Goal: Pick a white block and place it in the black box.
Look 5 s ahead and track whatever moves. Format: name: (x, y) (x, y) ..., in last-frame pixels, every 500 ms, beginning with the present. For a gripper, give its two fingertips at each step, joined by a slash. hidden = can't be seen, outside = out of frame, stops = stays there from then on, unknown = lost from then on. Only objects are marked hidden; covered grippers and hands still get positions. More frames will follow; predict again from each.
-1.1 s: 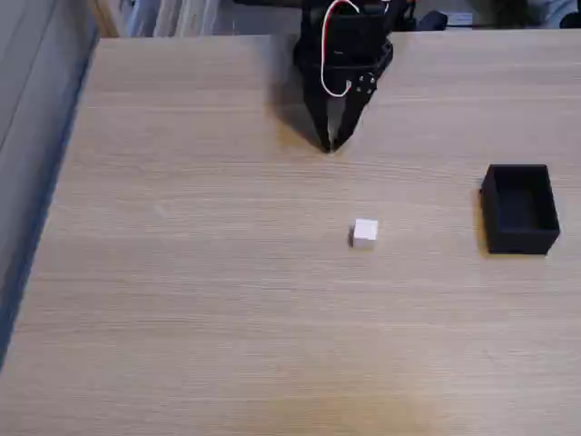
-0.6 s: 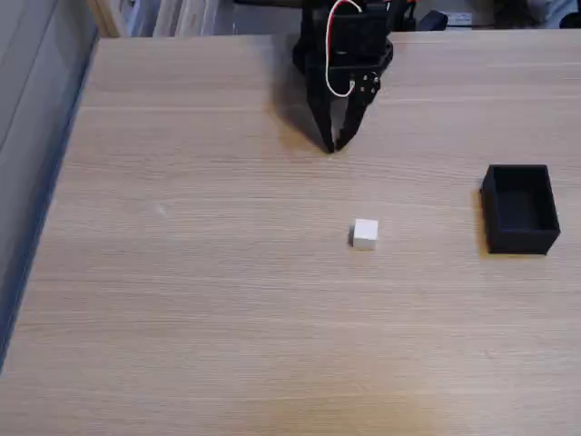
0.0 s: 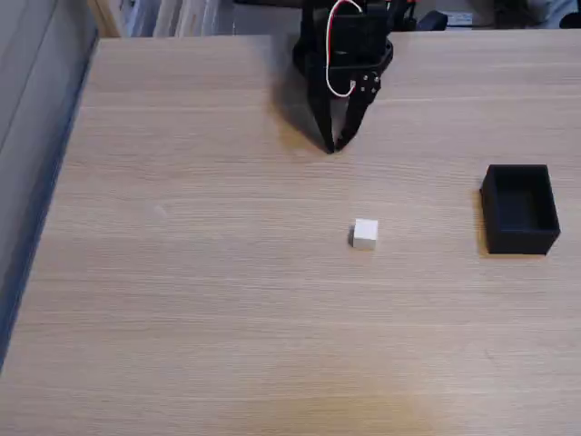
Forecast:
white block: (365, 234) (365, 234) (365, 234) (365, 234) (365, 234) (365, 234) (365, 234) (372, 230) (405, 211) (439, 191) (473, 174)
gripper: (336, 151)/(336, 151) (336, 151)/(336, 151) (337, 151)/(338, 151) (343, 143)/(369, 142) (355, 160)/(408, 163) (362, 206)/(416, 210) (348, 231)/(401, 237) (347, 242)/(384, 245) (346, 247)/(362, 248) (379, 225)/(396, 224) (477, 183)/(494, 177)

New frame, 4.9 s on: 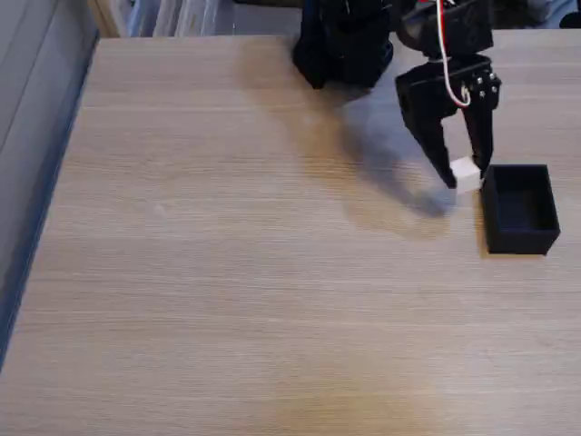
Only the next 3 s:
white block: (466, 175) (500, 170) (535, 165) (518, 196) (515, 203) stops
gripper: (463, 190)/(479, 184) (511, 178)/(528, 172) (529, 181)/(545, 174) (524, 171)/(534, 167) (387, 170)/(387, 170) (346, 146)/(346, 146) (342, 150)/(344, 150)

